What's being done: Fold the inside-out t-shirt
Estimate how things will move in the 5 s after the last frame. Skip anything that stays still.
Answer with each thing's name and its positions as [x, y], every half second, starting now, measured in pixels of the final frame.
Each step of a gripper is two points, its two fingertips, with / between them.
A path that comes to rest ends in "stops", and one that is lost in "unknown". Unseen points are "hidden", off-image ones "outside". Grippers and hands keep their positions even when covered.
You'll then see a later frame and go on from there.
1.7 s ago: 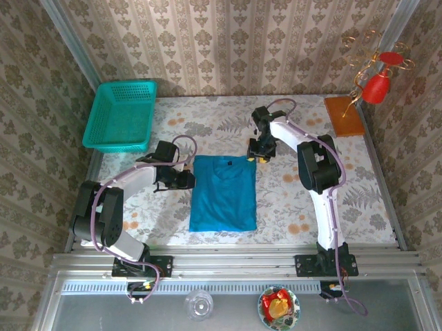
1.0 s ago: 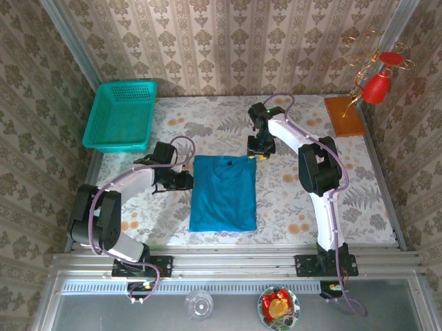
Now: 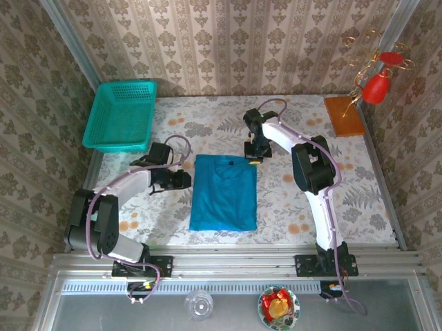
blue t-shirt: [224, 193] [223, 193] [222, 193] [222, 193] [222, 193] [226, 183] [227, 120] [222, 132] [217, 167] [216, 181] [217, 181]
robot's left gripper: [185, 184]/[190, 183] [182, 165]/[190, 162] [184, 166]/[192, 164] [186, 167]/[192, 166] [189, 166]/[189, 166] [197, 156]/[198, 156] [196, 100]/[197, 100] [196, 144]/[196, 144] [186, 166]/[186, 166] [185, 163]/[185, 163] [189, 168]/[189, 168]
robot's right gripper: [254, 163]/[254, 163] [243, 158]/[243, 158] [242, 158]/[242, 158] [242, 158]/[242, 158] [242, 158]/[243, 158] [252, 157]/[252, 158] [263, 103]/[263, 103] [261, 142]/[261, 142] [249, 171]/[249, 171] [246, 168]/[246, 168] [249, 172]/[249, 172]

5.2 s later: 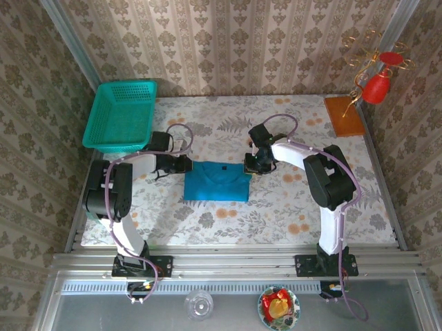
blue t-shirt: [218, 181] [218, 181] [218, 181] [218, 181] [218, 181] [218, 181] [218, 181] [218, 181] [244, 176] [276, 168] [308, 160]
robot's left gripper: [189, 167]/[191, 167] [190, 159]/[193, 159] [198, 182]/[198, 182] [195, 177]/[196, 177] [196, 187]/[196, 187] [196, 187]/[197, 187] [196, 187]/[197, 187] [195, 187]/[197, 187] [184, 177]/[190, 177] [182, 178]/[188, 177] [180, 176]/[186, 175]
robot's right gripper: [247, 172]/[250, 172] [238, 169]/[244, 170] [232, 190]/[238, 192] [242, 180]/[248, 181] [247, 181]/[254, 183] [244, 183]/[251, 185] [245, 183]/[250, 184] [247, 183]/[247, 183] [266, 176]/[266, 176] [304, 160]/[304, 160] [340, 145]/[340, 145]

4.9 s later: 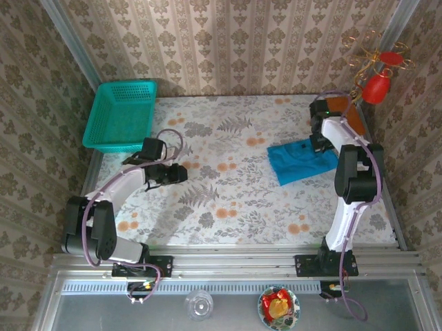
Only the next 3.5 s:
blue t-shirt: [304, 161] [324, 155] [336, 152] [338, 152] stops
robot's left gripper: [181, 178]/[186, 177] [180, 176]/[186, 175] [177, 177]/[183, 175] [158, 173]/[179, 169] [139, 169]/[164, 168] [140, 161]/[163, 163] [137, 158]/[160, 159] [137, 156]/[161, 158]
robot's right gripper: [330, 147]/[330, 147] [359, 143]/[359, 143] [366, 145]/[372, 144] [352, 141]/[378, 142] [310, 155]/[335, 158] [302, 152]/[326, 155] [297, 153]/[321, 154] [297, 152]/[321, 153]

